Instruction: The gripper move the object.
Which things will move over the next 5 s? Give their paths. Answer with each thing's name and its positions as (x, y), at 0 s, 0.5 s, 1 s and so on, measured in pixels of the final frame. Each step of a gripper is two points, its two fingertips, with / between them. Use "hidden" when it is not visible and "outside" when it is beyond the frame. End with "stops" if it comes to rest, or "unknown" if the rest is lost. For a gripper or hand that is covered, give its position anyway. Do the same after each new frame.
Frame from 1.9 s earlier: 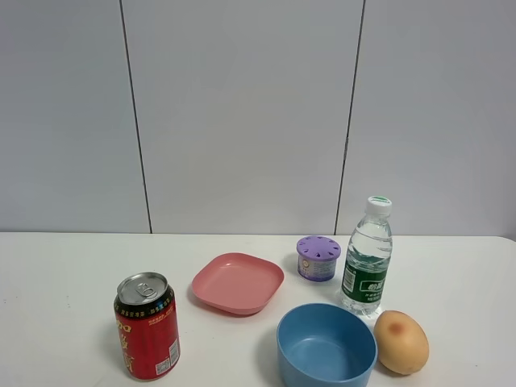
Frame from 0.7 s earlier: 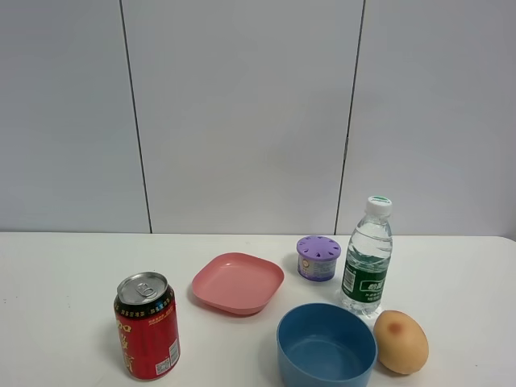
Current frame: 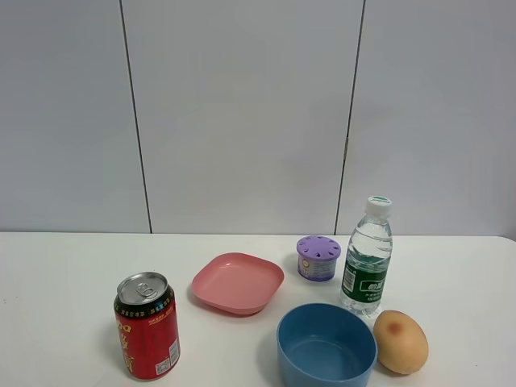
black robot gripper: outside (475, 210)/(477, 206) (456, 268)/(460, 264) (431, 258)/(434, 254) (405, 249)/(409, 246) (378, 254)/(412, 238) (362, 255)/(412, 222) (349, 253)/(399, 221) (341, 258)/(387, 226) (332, 260)/(379, 229) (334, 259)/(371, 233)

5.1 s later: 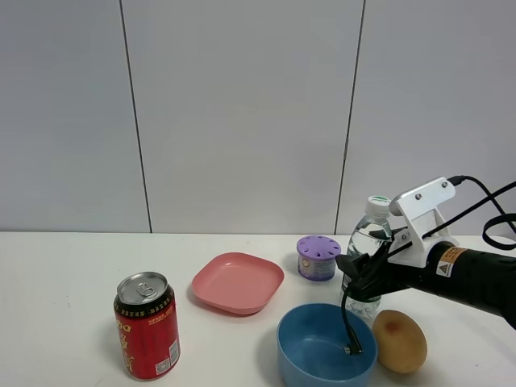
clear water bottle with green label: (368, 257) (359, 250) (349, 233) (322, 190) (254, 178) (238, 231) (233, 235) (230, 238) (229, 240) (232, 241) (236, 242)
black robot gripper: (335, 259)/(369, 234) (329, 249)/(361, 228) (321, 230)/(351, 214) (293, 187)/(319, 172) (225, 175)/(241, 155) (207, 232)/(223, 209) (207, 244)/(224, 218) (205, 252)/(223, 224) (203, 254)/(223, 226) (202, 252)/(224, 224) (202, 249)/(226, 220)

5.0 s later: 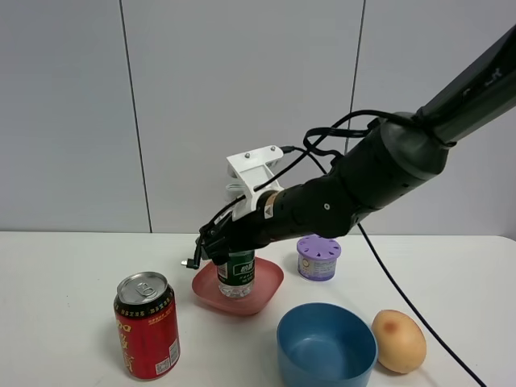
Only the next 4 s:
black robot gripper: (202, 249)/(226, 220) (234, 217)/(252, 195) (347, 176)/(353, 180) outside outside outside outside outside outside

